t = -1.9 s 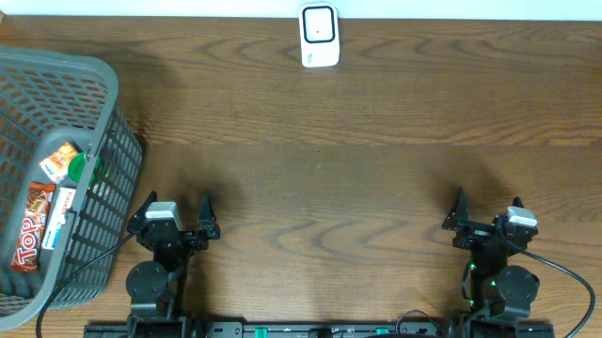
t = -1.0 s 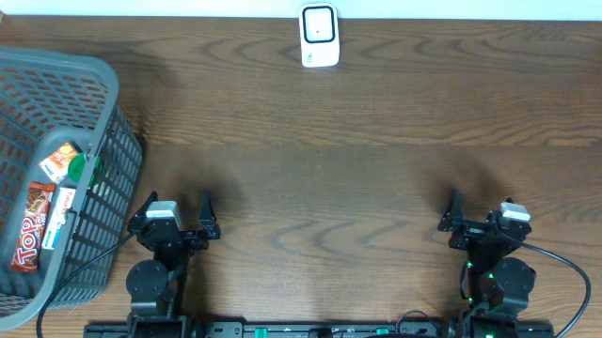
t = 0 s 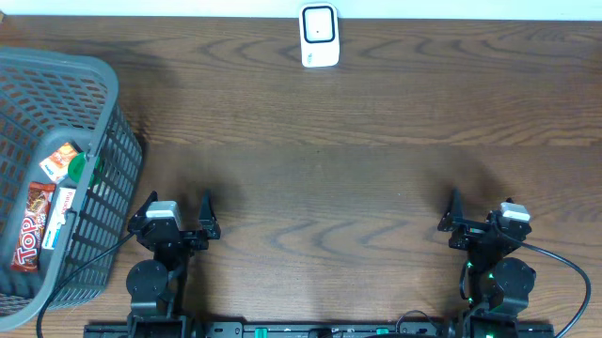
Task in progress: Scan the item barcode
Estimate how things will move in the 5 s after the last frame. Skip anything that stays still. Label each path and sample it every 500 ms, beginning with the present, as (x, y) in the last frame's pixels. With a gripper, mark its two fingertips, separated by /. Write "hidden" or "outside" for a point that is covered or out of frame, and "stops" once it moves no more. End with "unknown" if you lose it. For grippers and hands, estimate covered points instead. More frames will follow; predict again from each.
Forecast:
robot's left gripper: (158, 193)/(207, 192) (158, 193)/(207, 192) (177, 190)/(224, 197) (190, 136)/(239, 157) (189, 93)/(229, 106) outside/(16, 64) (10, 161)/(33, 114) (44, 169)/(75, 131) (61, 186)/(92, 150) (79, 192)/(110, 157) (80, 192)/(110, 157)

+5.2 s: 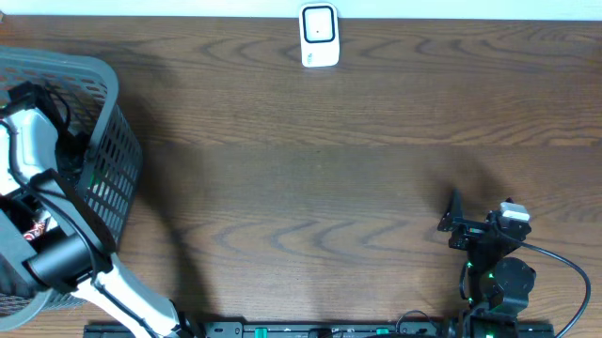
small jar with green lid: (86, 170) (81, 169) (90, 134) (200, 100) (333, 141) (347, 168) (348, 166) stops
robot's left gripper: (85, 194)/(114, 160) (93, 192)/(113, 169) (29, 148)/(49, 117) (210, 86)/(241, 73) (339, 141)/(366, 153) (336, 158)/(357, 182) (304, 66)/(345, 110) outside (24, 178)/(58, 144) (33, 175)/(70, 147) (55, 177)/(73, 161)

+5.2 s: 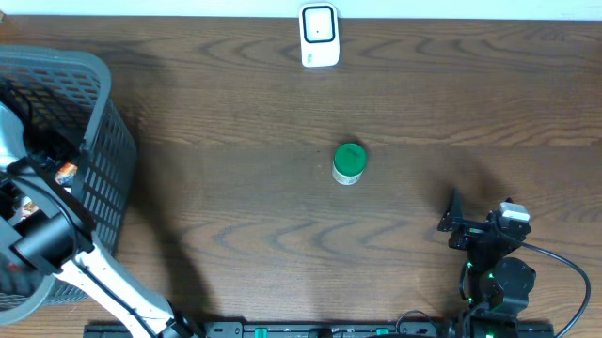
small orange packet: (62, 171) hidden hidden (275, 177) stops
white Panadol box: (56, 218) (56, 218) (56, 218) (56, 218) (56, 218) (56, 218) (58, 217) (63, 217) (68, 216) (53, 205) (103, 135)
robot's left gripper: (55, 180)/(72, 165) (83, 99)/(106, 75) (245, 161)/(270, 152) (248, 162)/(292, 154) outside/(13, 71) outside/(23, 139) (19, 181)/(66, 160) (48, 212)/(90, 193) (63, 211)/(87, 199) (44, 192)/(64, 181) outside/(14, 74)

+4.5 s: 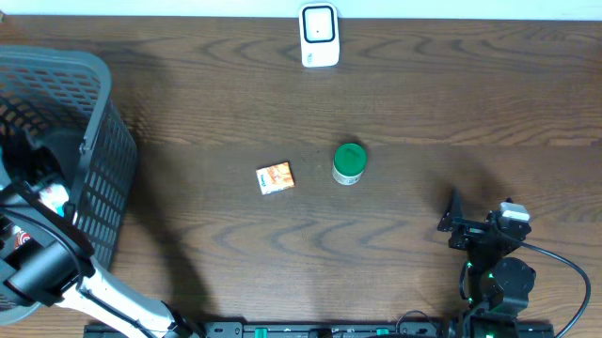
white Panadol box: (53, 205) (103, 135) (193, 101) (287, 131) (314, 157) (313, 165) stops
robot's left gripper: (44, 192)/(64, 181) outside/(14, 74) (186, 89)/(207, 83) (285, 120)/(304, 122) (310, 149)/(326, 150) (265, 116)/(306, 120) outside/(30, 71) outside/(19, 171) outside/(17, 193) (2, 223)/(51, 208) (1, 231)/(50, 215)

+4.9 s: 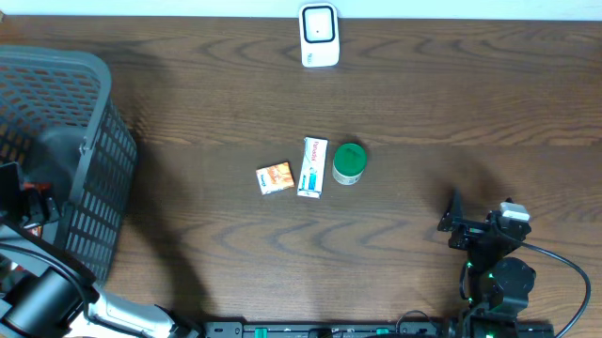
red Top chocolate bar: (30, 225) (33, 221) (36, 216) (138, 139) (256, 130) (393, 199) (383, 188) stops
robot's left gripper: (5, 229)/(53, 214) (17, 230)/(48, 219) (38, 208)/(41, 207) (16, 92)/(19, 90) (311, 146)/(313, 147) (394, 199)/(396, 200) (368, 171)/(396, 190) (339, 112)/(383, 141) (148, 81)/(205, 72) (42, 45)/(108, 44) (97, 52)/(163, 66)
robot's right gripper: (455, 190)/(504, 198) (455, 190)/(504, 198) (455, 190)/(504, 198) (455, 190)/(504, 198) (454, 190)/(504, 198) (455, 190)/(504, 198) (455, 190)/(504, 198) (455, 190)/(504, 198) (454, 190)/(504, 198) (455, 190)/(504, 198) (434, 191)/(469, 198)

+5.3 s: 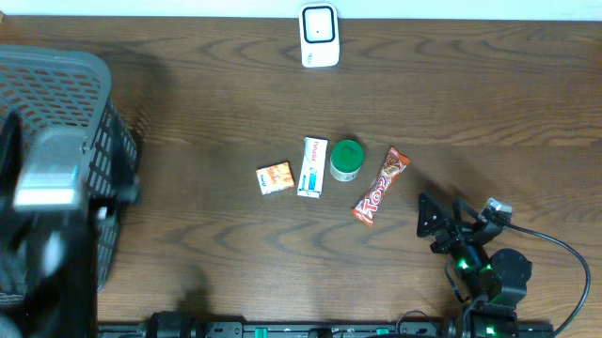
robot's left gripper: (25, 107)/(117, 111) (35, 166)/(123, 168) (69, 272)/(147, 273) (117, 220)/(177, 224) (151, 204)/(197, 204) (154, 209)/(199, 207) (159, 221)/(203, 219) stops
robot's right gripper: (423, 195)/(454, 201) (427, 209)/(466, 220) (428, 214)/(468, 224) (431, 191)/(476, 201) (331, 158)/(376, 147) (328, 137)/(376, 136) (325, 146)/(370, 141) (327, 160)/(365, 154) (323, 160)/(362, 154) (320, 166)/(356, 161) (325, 168)/(356, 165)

